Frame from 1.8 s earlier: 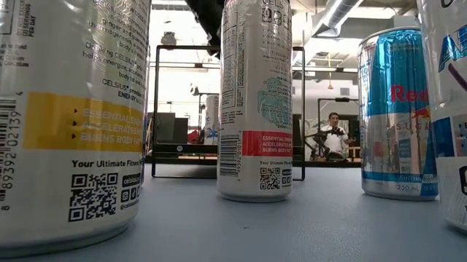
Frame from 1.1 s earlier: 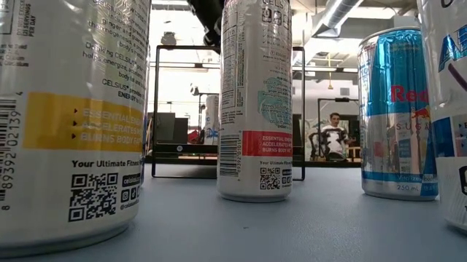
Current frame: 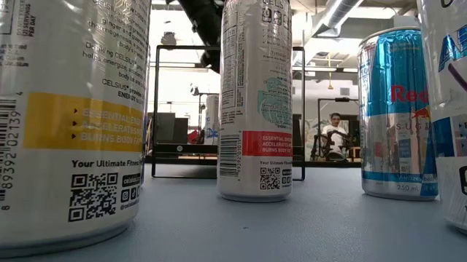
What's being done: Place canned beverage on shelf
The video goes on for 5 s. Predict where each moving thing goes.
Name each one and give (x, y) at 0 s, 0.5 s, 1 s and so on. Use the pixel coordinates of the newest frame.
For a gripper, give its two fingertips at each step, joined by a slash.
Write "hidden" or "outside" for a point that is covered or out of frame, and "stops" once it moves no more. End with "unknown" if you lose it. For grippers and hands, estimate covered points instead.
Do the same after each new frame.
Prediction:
robot's left gripper: (243, 82)/(254, 77) (248, 74)/(253, 69) (250, 49)/(249, 42) (238, 67)/(237, 63) (242, 86)/(239, 83) (245, 86)/(241, 83) (248, 82)/(245, 78) (233, 6)/outside outside outside outside
robot's right gripper: outside outside outside outside/(291, 6) (287, 1)/(290, 11) (287, 2)/(289, 14) (288, 1)/(289, 13) (260, 10)/(263, 19) (246, 47)/(246, 48) (234, 69)/(234, 69) (231, 83)/(231, 83)

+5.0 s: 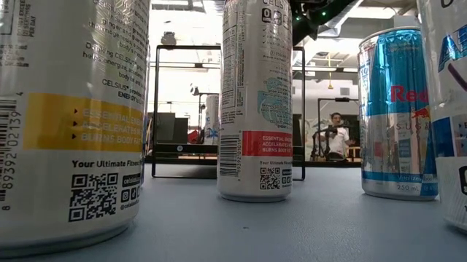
robot's right gripper: (231, 83)/(231, 83) (237, 86)/(237, 86) (238, 86)/(238, 86) (235, 86)/(235, 86) (231, 99)/(231, 99) (233, 101)/(233, 101) stops

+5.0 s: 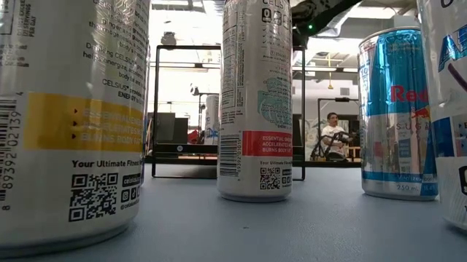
robot's right gripper: (235, 99)/(235, 99) (235, 107)/(235, 107) (237, 107)/(237, 107) (233, 103)/(233, 103) (246, 48)/(246, 48) outside/(273, 3) outside outside outside outside outside

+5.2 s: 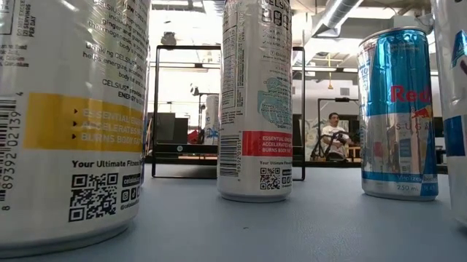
white and blue Celsius can: (458, 103) (454, 77) (445, 43) hidden hidden hidden hidden hidden hidden hidden hidden
robot's left gripper: outside outside outside outside outside outside outside outside outside (253, 44)/(251, 35) (250, 66)/(249, 57)
robot's right gripper: outside outside outside outside (267, 3)/(268, 11) (249, 69)/(252, 72) (241, 86)/(244, 88) (239, 71)/(239, 77) outside/(277, 10) outside outside

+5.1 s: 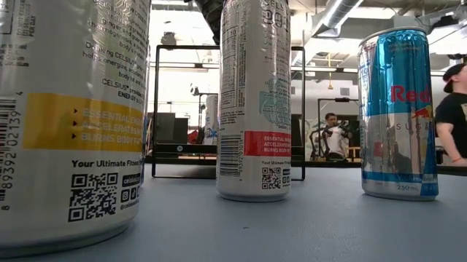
robot's left gripper: (250, 66)/(248, 56) (250, 74)/(248, 65) (246, 82)/(243, 76) (256, 77)/(255, 72) (256, 71)/(256, 68) (260, 73)/(261, 71) (257, 86)/(257, 83) (257, 87)/(256, 84) (260, 85)/(258, 84) (261, 57)/(261, 57) outside
robot's right gripper: outside outside outside outside outside/(322, 8) (321, 1)/(323, 10) outside/(322, 10) outside/(322, 10) outside/(322, 10) outside/(319, 7) (269, 21)/(268, 24)

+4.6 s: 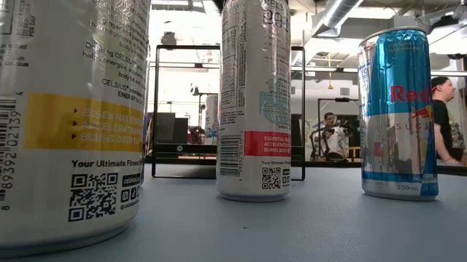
robot's left gripper: (255, 34)/(256, 34) outside outside outside outside outside outside outside stops
robot's right gripper: outside/(312, 3) (260, 35)/(260, 35) (246, 77)/(246, 77) (252, 92)/(252, 92) (252, 93)/(252, 93) (244, 76)/(244, 76) (255, 83)/(255, 83) (253, 94)/(253, 94) (248, 92)/(248, 92) (256, 96)/(256, 96) (254, 95)/(254, 95)

